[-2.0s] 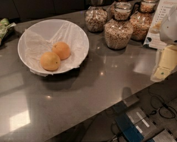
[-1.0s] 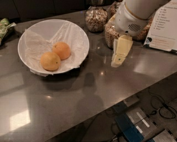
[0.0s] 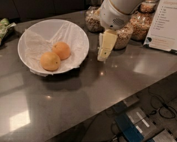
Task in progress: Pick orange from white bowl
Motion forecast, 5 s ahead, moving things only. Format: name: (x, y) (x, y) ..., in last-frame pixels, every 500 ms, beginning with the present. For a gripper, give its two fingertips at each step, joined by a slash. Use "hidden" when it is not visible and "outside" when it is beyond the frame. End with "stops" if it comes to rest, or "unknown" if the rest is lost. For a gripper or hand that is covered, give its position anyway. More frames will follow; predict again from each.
robot gripper with yellow fingers: (102, 59)/(93, 17) (91, 55)/(81, 15) (81, 54)/(69, 16) (79, 54)/(65, 17) (73, 54)/(54, 19) (66, 58)/(44, 22) (64, 59)/(41, 24) (62, 63)/(39, 30) (61, 66)/(38, 34) (60, 69)/(38, 38) (58, 70)/(39, 42)

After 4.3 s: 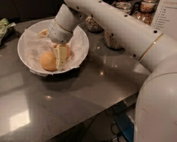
yellowish orange with dark spot: (50, 61) (50, 61) (50, 61) (50, 61) (50, 61) (49, 61) (49, 61) (49, 61) (49, 61) (51, 56) (57, 50)
robot gripper with yellow fingers: (60, 68)/(38, 36) (59, 69)/(39, 40) (57, 70)/(40, 45) (55, 71)/(40, 48) (53, 71)/(40, 51) (51, 71)/(39, 53) (51, 71)/(39, 54) (51, 71)/(39, 54) (51, 71)/(39, 54) (53, 67)/(40, 48) (59, 61)/(45, 43)

